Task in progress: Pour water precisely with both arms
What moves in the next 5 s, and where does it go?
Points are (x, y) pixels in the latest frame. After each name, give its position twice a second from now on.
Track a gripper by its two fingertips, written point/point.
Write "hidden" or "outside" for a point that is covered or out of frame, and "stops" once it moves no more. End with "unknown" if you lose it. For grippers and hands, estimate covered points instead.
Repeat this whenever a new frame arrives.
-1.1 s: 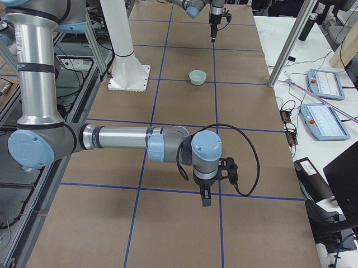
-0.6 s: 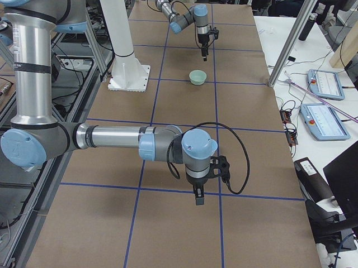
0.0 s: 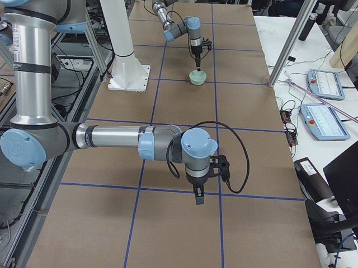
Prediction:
pale green bowl: (197, 77) (197, 77) (197, 77) (196, 77) (196, 70) (197, 58) (198, 47) (200, 40) (203, 34) stops
robot's left gripper: (199, 65)/(199, 71) (198, 67)/(198, 73) (195, 71)/(195, 75) (195, 73)/(195, 73) (198, 68)/(198, 69) (199, 57)/(199, 57) (199, 43)/(199, 44) (202, 34)/(202, 34) (205, 30)/(205, 31) (206, 32)/(205, 32) (208, 28)/(205, 31)

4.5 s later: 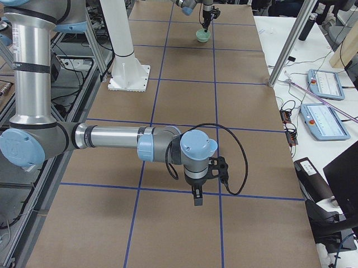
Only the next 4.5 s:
robot's left gripper: (206, 32)/(205, 32) (209, 27)/(205, 31) (216, 10)/(212, 14) outside outside outside outside outside stops

